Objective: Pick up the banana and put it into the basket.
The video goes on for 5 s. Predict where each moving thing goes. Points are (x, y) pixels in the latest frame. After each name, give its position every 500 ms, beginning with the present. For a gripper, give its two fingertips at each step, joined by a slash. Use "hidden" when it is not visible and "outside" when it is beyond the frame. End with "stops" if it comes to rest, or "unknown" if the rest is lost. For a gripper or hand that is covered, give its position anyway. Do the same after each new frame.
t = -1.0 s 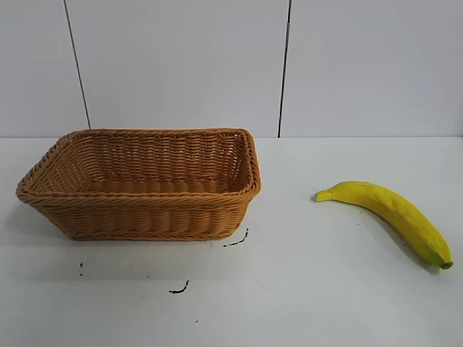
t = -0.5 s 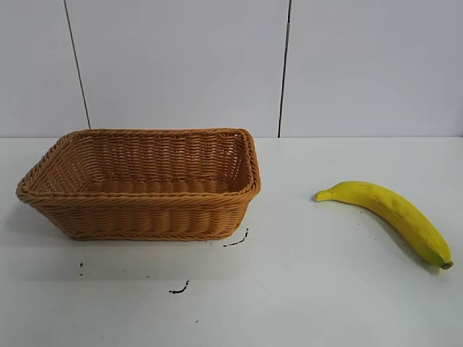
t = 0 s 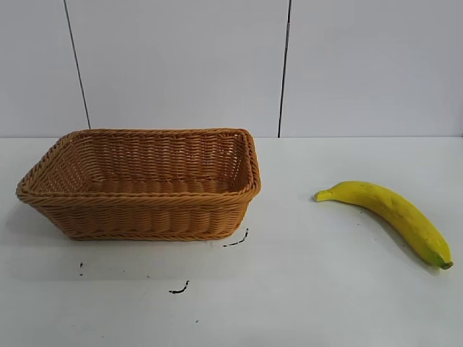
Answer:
yellow banana: (394, 213) (394, 213) (394, 213) (394, 213) (393, 210) (393, 192) (394, 118) (341, 60) (217, 80) (124, 115) (143, 153)
robot's right gripper: outside outside (407, 132)/(446, 123) (385, 189)/(420, 179) (375, 222)/(410, 214) (387, 207)/(402, 204) (406, 116)/(424, 113) (334, 70)/(349, 66) (190, 72)/(201, 64) (129, 124)/(137, 111) (148, 166)/(155, 153)

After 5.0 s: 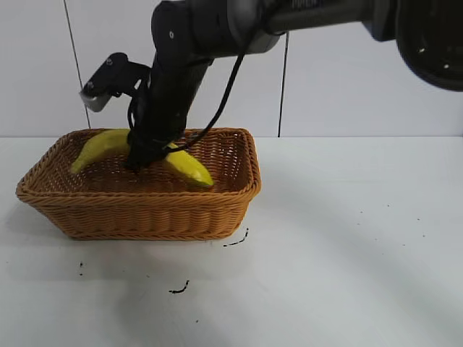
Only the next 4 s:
yellow banana: (142, 152) (153, 172) (158, 179) stops
robot's right gripper: (145, 162)/(153, 150) (153, 168)/(163, 154) (138, 128)/(168, 113) (212, 85)/(246, 83) (342, 82)/(376, 83) (374, 91)/(412, 94) (448, 107)/outside outside outside

